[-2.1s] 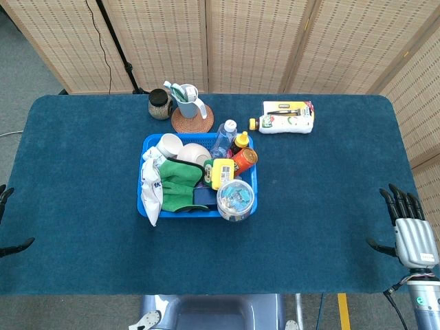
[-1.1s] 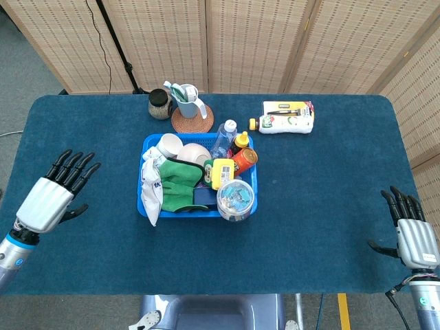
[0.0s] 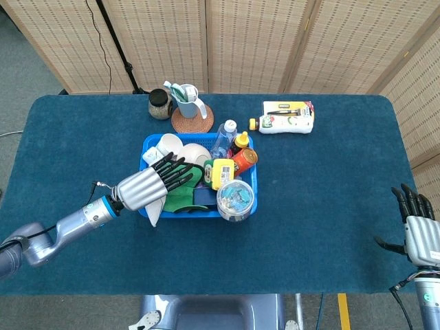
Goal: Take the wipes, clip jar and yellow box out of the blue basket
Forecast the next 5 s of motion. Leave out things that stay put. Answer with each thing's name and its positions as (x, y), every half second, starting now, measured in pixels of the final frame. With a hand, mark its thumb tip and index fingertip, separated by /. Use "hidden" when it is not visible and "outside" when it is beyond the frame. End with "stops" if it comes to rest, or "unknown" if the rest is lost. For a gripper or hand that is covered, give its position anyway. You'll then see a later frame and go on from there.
white wipes pack: (153, 192) (159, 194) (152, 171) (86, 136) (72, 160) (122, 159) stops
clear jar of clips: (235, 200) (235, 200) (235, 200) (235, 200) (235, 200) (235, 200) (235, 200) (235, 200) (235, 200) (235, 200) (248, 191)
left robot hand: (168, 196)/(192, 175) (165, 195)/(175, 188) (143, 175)/(152, 166) (67, 142)/(73, 122) (57, 164)/(58, 144) (62, 178)/(59, 129) (34, 214)/(20, 161) (29, 233)/(11, 180) (36, 234)/(19, 181) (36, 233)/(20, 180) (38, 234)/(23, 180)
right robot hand: (375, 237)/(392, 188) (373, 239)/(390, 189) (371, 240)/(387, 190) (367, 243)/(381, 192) (362, 246)/(373, 195) (354, 245)/(362, 194) (326, 234)/(321, 181) (278, 231)/(262, 179) (242, 231)/(219, 182) (240, 225)/(222, 177) (250, 212)/(237, 170)

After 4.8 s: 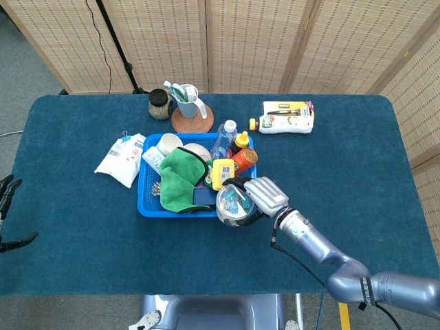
clear jar of clips: (235, 204) (268, 172) (309, 184) (312, 199) stops
left robot hand: (37, 234)/(21, 180) (39, 234)/(26, 181) (43, 233)/(30, 180) (43, 233)/(30, 180) (44, 233)/(31, 179) (42, 232)/(29, 179) (39, 231)/(25, 178) (37, 231)/(22, 178) (38, 232)/(23, 178) stops
right robot hand: (238, 224)/(223, 183) (269, 193)/(259, 150) (310, 203)/(302, 163) (315, 215)/(308, 171) (304, 205)/(299, 156) (270, 201)/(261, 150) (233, 206)/(220, 157) (216, 205)/(203, 157) (210, 206)/(199, 157) (219, 197)/(207, 164) (223, 188)/(213, 157)

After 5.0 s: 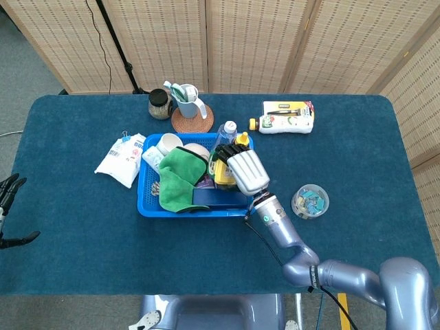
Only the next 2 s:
yellow and green box: (223, 168) (278, 151) (302, 156) (307, 170) (310, 175)
right robot hand: (223, 188)/(213, 157) (274, 170)/(269, 139) (297, 174)/(292, 141) (304, 178)/(300, 136) (310, 175)/(309, 124)

